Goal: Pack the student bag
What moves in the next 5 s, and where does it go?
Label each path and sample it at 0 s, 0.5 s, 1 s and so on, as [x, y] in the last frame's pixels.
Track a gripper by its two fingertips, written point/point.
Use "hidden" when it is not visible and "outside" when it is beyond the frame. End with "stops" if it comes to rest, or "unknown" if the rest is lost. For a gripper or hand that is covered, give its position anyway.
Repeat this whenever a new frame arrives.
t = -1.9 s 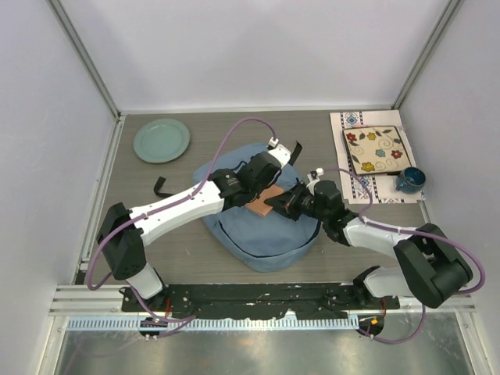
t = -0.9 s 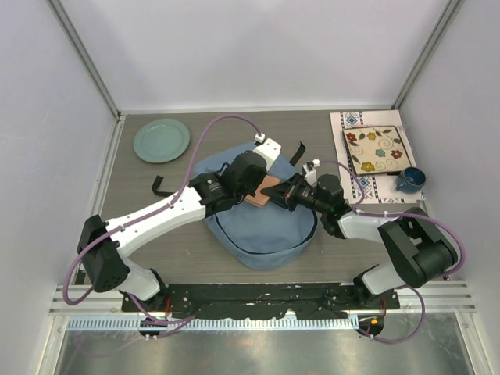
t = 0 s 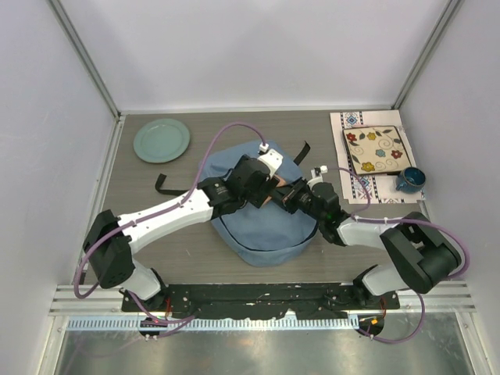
blue backpack: [259, 203] [259, 203] [259, 203] [262, 205] [264, 205] [265, 205] [261, 207] [248, 206] [238, 209] stops
tan wallet: [270, 191] [268, 188] [265, 190] [268, 183] [264, 182] [256, 183] hidden [238, 183] hidden hidden hidden
robot's left gripper: [243, 178]/[261, 191] [234, 175]/[251, 184] [245, 181]/[245, 181] [249, 188]/[249, 188] [250, 192]/[250, 192] [251, 191]/[251, 191] [245, 189]/[245, 189] [222, 181]/[233, 183] [213, 179]/[235, 177] [181, 194]/[207, 185] [174, 195]/[194, 180]
robot's right gripper: [267, 190]/[267, 191] [267, 189]/[267, 190] [265, 190]/[266, 192] [268, 181]/[268, 183] [257, 181]/[257, 183] [246, 178]/[248, 179] [262, 180]/[279, 186] [303, 173]/[320, 182] [287, 200]/[297, 203] [281, 192]/[296, 195] [252, 186]/[265, 187]

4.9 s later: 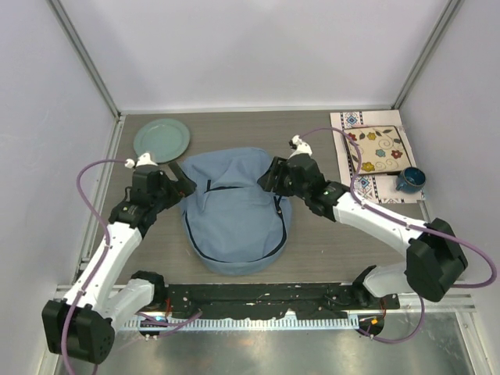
robot's left gripper: [172, 197]/[194, 183] [186, 200]/[199, 190] [193, 196]/[195, 195] [195, 195]/[196, 195] [195, 195]/[196, 195] [195, 195]/[196, 194] [196, 194]/[196, 194] [196, 195]/[196, 194] [195, 195]/[196, 195] [197, 195]/[197, 195] [189, 199]/[203, 187]
robot's right gripper: [259, 181]/[272, 183] [230, 182]/[243, 182] [208, 188]/[222, 187] [205, 186]/[215, 185] [212, 186]/[212, 186] [211, 185]/[213, 185] [208, 184]/[217, 183] [214, 185]/[214, 185] [226, 187]/[226, 187] [231, 187]/[232, 187] [230, 185]/[231, 185]

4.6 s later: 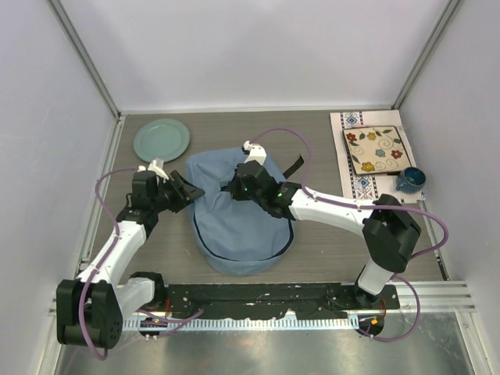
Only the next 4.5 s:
blue backpack: [240, 210] [240, 210] [241, 210] [241, 210] [245, 210] [245, 209] [245, 209] [252, 204] [253, 200] [252, 197]
robot's left gripper: [194, 198]/[203, 191] [187, 197]/[201, 186] [202, 205]/[218, 197] [206, 207]/[220, 203] [213, 208]/[215, 208] [212, 207]/[212, 207] [209, 206]/[210, 206] [219, 192]/[219, 192] [188, 177]/[214, 172] [197, 208]/[219, 200]
robot's right gripper: [231, 185]/[231, 185] [230, 185]/[231, 185] [230, 185]/[230, 185] [229, 185]/[230, 185] [229, 186]/[230, 186] [246, 183]/[247, 183] [280, 178]/[280, 178] [293, 181]/[294, 182] [314, 163]/[333, 172] [292, 199]/[308, 208]

